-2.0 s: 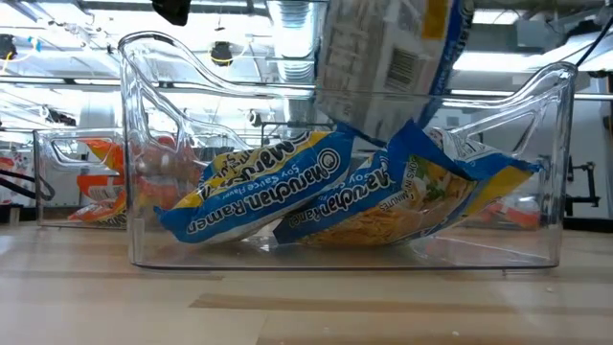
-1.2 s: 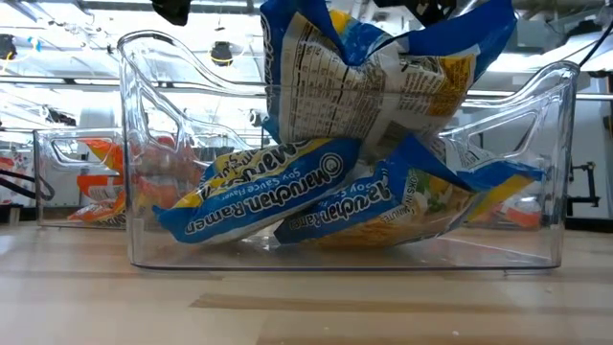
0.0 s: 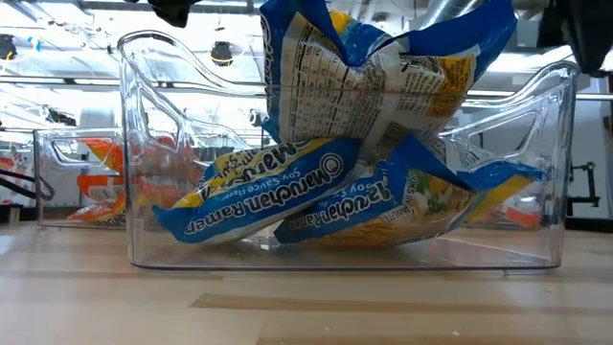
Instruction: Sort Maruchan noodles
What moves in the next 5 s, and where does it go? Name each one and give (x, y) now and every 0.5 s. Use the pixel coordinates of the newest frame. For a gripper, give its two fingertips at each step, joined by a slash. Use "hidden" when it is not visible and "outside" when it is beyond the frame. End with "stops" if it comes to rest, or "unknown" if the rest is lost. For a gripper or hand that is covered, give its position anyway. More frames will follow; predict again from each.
blue Maruchan ramen packet: hidden hidden hidden hidden hidden (593, 230) (572, 228) (567, 227) stops
robot's right gripper: (601, 62)/(596, 70) outside outside outside outside (611, 205)/(577, 182) (544, 177)/(529, 162) (524, 118)/(536, 125) (555, 182)/(560, 185) (548, 203)/(553, 204) (565, 204)/(565, 207)

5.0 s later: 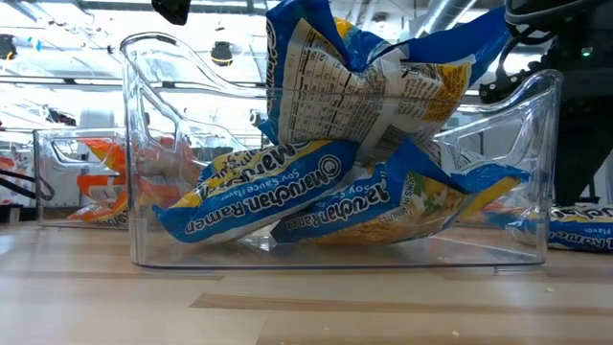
blue Maruchan ramen packet: (567, 227) (564, 228) (563, 228) (563, 228) (563, 228) (563, 227) (561, 220) (539, 149) (467, 50) (425, 72) (438, 121)
robot's right gripper: (565, 204)/(565, 207) (550, 197)/(544, 204) (545, 200)/(539, 203) (542, 200)/(536, 202) (547, 200)/(542, 203) (541, 216)/(537, 214) (546, 231)/(545, 228) (547, 166)/(547, 166) (411, 19)/(411, 19) (385, 59)/(385, 63) (419, 20)/(412, 49)

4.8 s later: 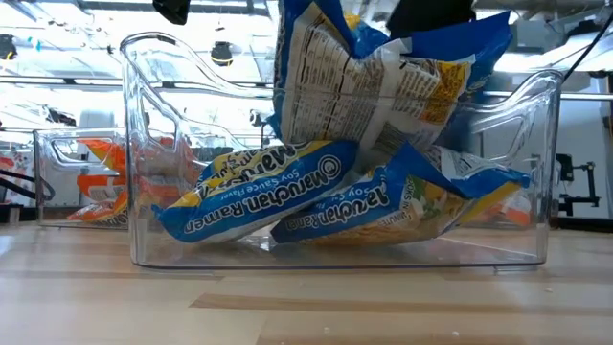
blue Maruchan ramen packet: (423, 103) (460, 147) stops
robot's left gripper: outside outside (169, 31)/(169, 31) (171, 82)/(171, 82) (171, 80)/(171, 80) (171, 84)/(171, 84) (171, 98)/(171, 98) (167, 113)/(167, 113) (159, 133)/(159, 133) (161, 85)/(161, 85) (160, 90)/(160, 90)
robot's right gripper: (393, 39)/(392, 54) (454, 6)/(441, 33) (453, 21)/(448, 31) (458, 41)/(455, 46) (471, 89)/(470, 89) (465, 97)/(465, 98) (490, 103)/(490, 104) (501, 84)/(500, 85) (491, 87)/(488, 90) stops

